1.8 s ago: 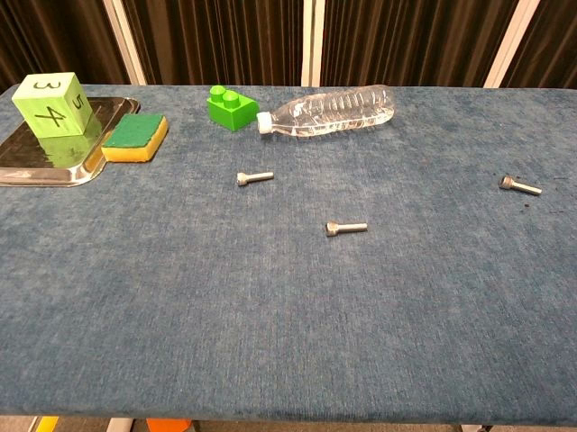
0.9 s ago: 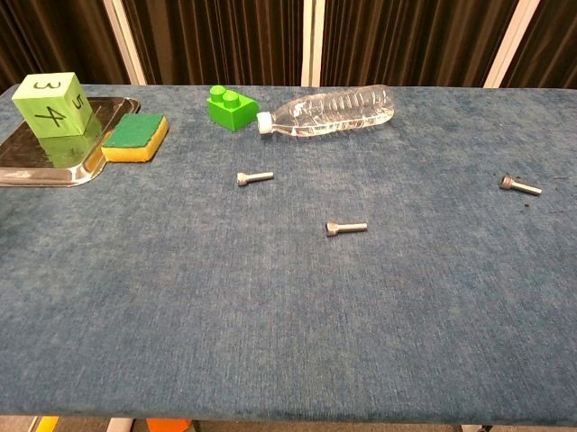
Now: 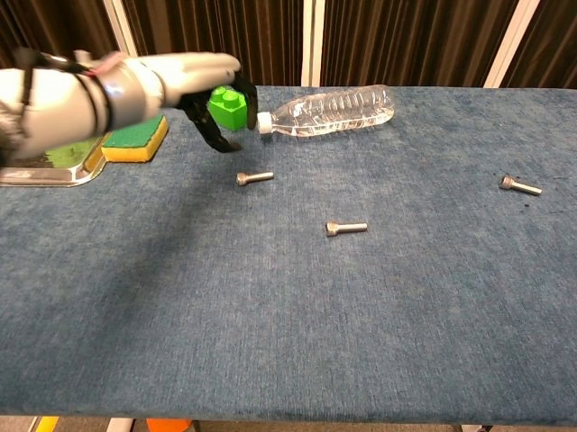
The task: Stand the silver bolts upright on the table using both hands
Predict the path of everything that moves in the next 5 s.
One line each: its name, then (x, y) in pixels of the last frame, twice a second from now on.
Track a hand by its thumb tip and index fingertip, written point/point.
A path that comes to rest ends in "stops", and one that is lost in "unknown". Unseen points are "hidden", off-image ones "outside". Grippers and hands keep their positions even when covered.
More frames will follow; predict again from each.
left robot hand: (240, 148)/(252, 127) (256, 182)/(262, 165) (267, 190)/(264, 178) (266, 192)/(263, 182) (262, 186)/(265, 175) (260, 176)/(261, 168) (258, 169)/(256, 164) (260, 173)/(260, 168) (239, 152)/(248, 126) (117, 95)/(130, 42) outside

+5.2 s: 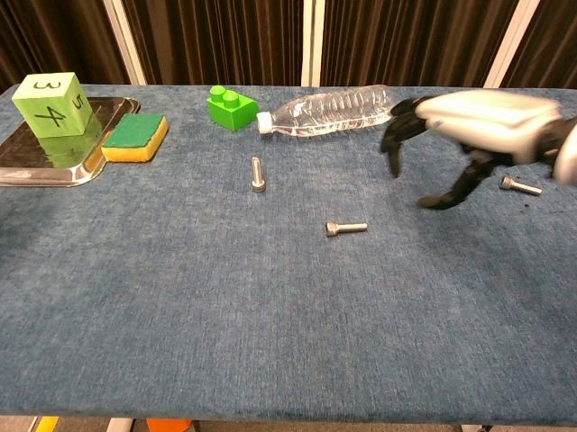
silver bolt: (346, 229) (346, 229) (346, 228) (353, 226) (367, 215) (362, 208) (358, 214) stops
right robot hand: (419, 203)/(396, 175) (371, 231)/(354, 210) (363, 233)/(351, 217) (365, 225)/(357, 217) (378, 206)/(369, 203) (371, 199)/(361, 196) (365, 213)/(352, 206) (380, 206)/(348, 178) (451, 183)/(417, 141) (527, 174)/(515, 148) (534, 185)/(527, 171)

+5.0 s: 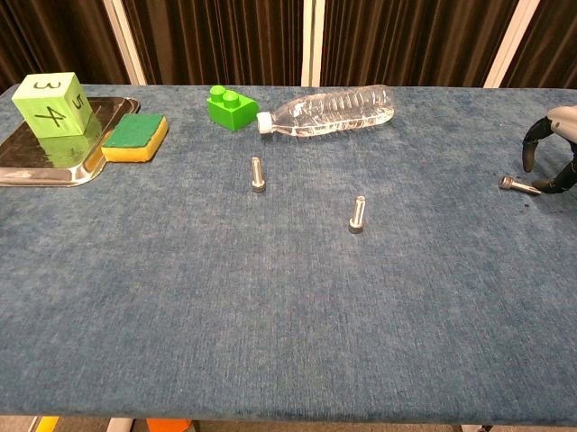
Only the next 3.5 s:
silver bolt: (520, 186) (520, 186) (520, 186) (527, 175) (522, 159) (507, 168) (500, 172) (499, 172)
right robot hand: (534, 185)/(527, 171) (533, 192)/(527, 181) (530, 194)/(526, 184) (539, 171)/(532, 167) (532, 153)/(523, 149) (516, 164)/(505, 159) (510, 170)/(497, 161) (519, 166)/(495, 130)

